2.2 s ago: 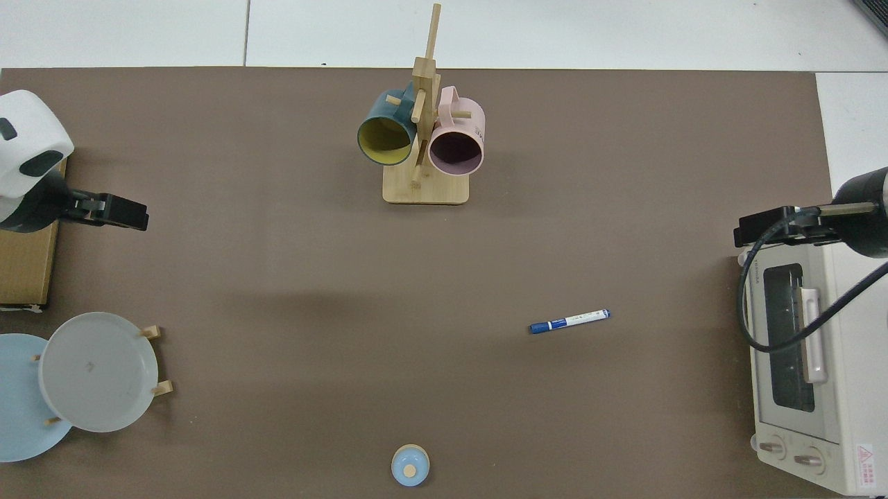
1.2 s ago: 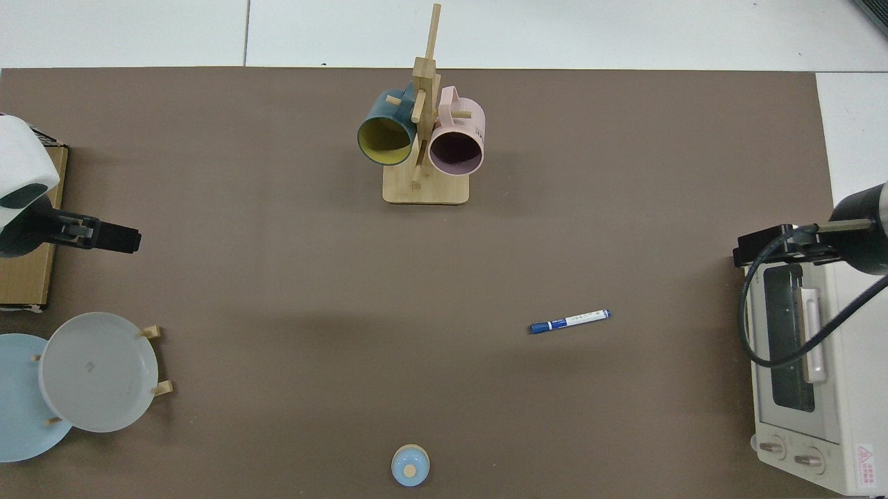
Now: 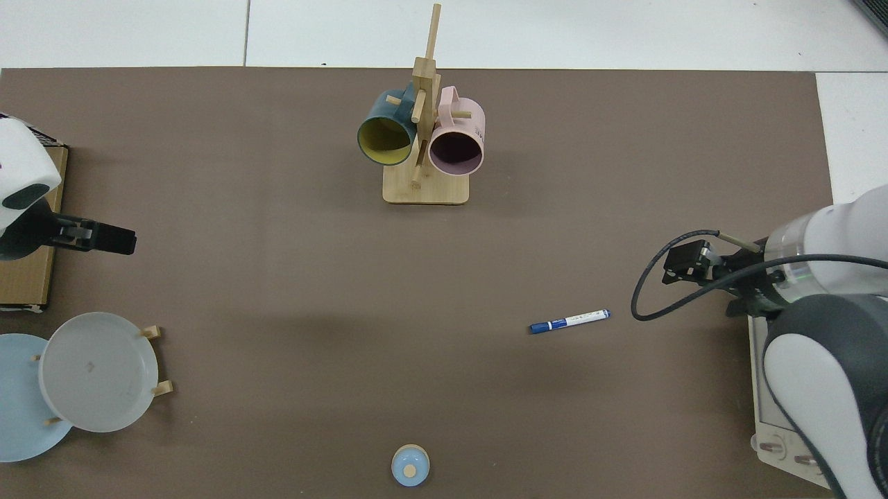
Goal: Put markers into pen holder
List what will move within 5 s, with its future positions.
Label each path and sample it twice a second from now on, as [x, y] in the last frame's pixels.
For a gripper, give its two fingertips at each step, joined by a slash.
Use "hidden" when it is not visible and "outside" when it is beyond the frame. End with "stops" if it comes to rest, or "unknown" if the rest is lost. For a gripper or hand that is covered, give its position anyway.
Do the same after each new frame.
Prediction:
blue and white marker: [569, 322] [569, 322] [569, 322] [569, 322] [569, 322] [571, 325] [538, 301] [491, 267] [425, 226] [371, 247] [357, 274]
robot's left gripper: [126, 244]/[54, 234] [125, 244]/[52, 234] [125, 245]/[52, 235] [125, 245]/[53, 235] [125, 246]/[53, 236] [125, 247]/[54, 237] [125, 247]/[54, 237] [126, 248]/[55, 238] [186, 264]/[122, 235] [296, 290]/[250, 240] [289, 283]/[275, 214]
robot's right gripper: [729, 307]/[669, 277] [620, 327]/[596, 275] [602, 326]/[592, 275] [598, 336]/[588, 288] [601, 344]/[587, 298] [600, 332]/[590, 308] [581, 316]/[577, 308] [521, 269]/[519, 259] [459, 237]/[459, 225] [402, 250]/[403, 238] [396, 280]/[394, 269]

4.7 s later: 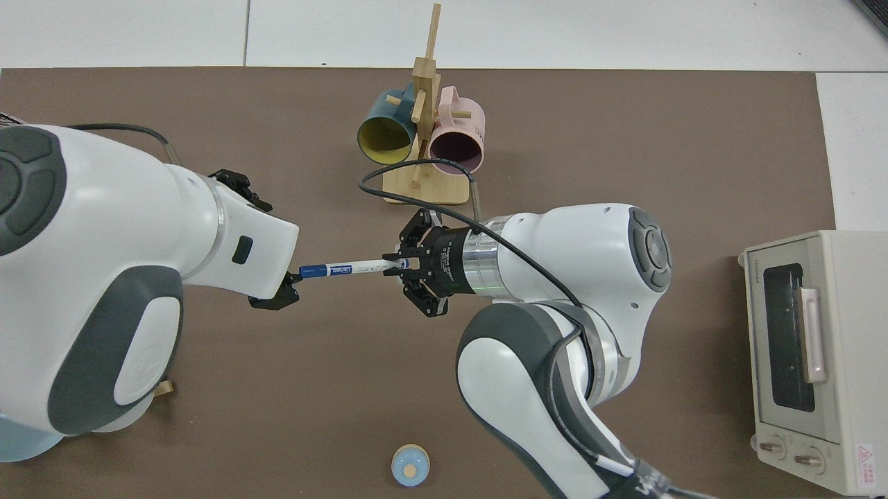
blue and white marker: [351, 268] [362, 280] [365, 277] [367, 276] [363, 280] [309, 275] [150, 254] [3, 241] hidden hidden hidden
robot's left gripper: [293, 277]/[264, 213] [302, 303]/[296, 236] [314, 326]/[306, 259] [331, 300]/[328, 273] [332, 291]/[331, 279] [271, 286]/[269, 275] [105, 274]/[101, 263] outside outside stops
robot's right gripper: [392, 269]/[391, 258] [399, 279]/[397, 268] [400, 277]/[399, 265] [400, 279]/[399, 267] [402, 284]/[401, 267] [475, 323]/[448, 269] [624, 298]/[575, 260] [746, 245]/[678, 239] [793, 233]/[721, 232] [816, 267]/[740, 267] [817, 275]/[741, 275]

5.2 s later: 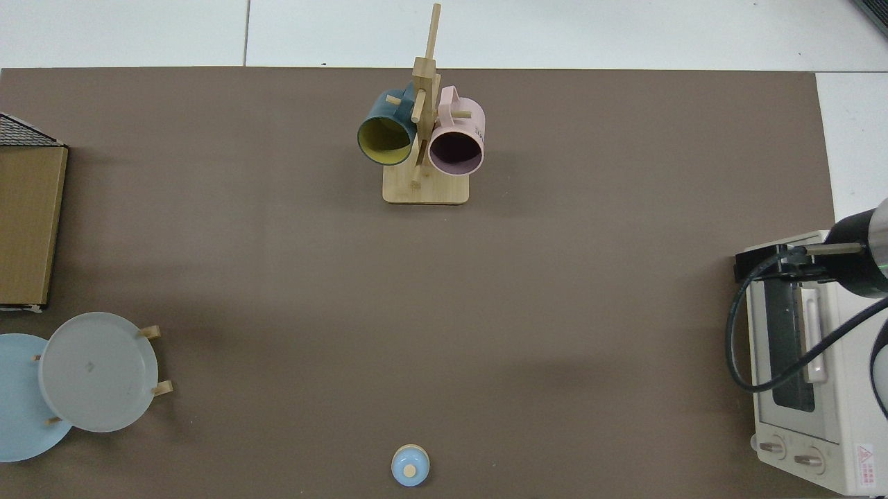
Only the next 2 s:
robot's left gripper: outside outside [80, 253]/[36, 207] [163, 234]/[96, 217] [128, 232]/[56, 227]

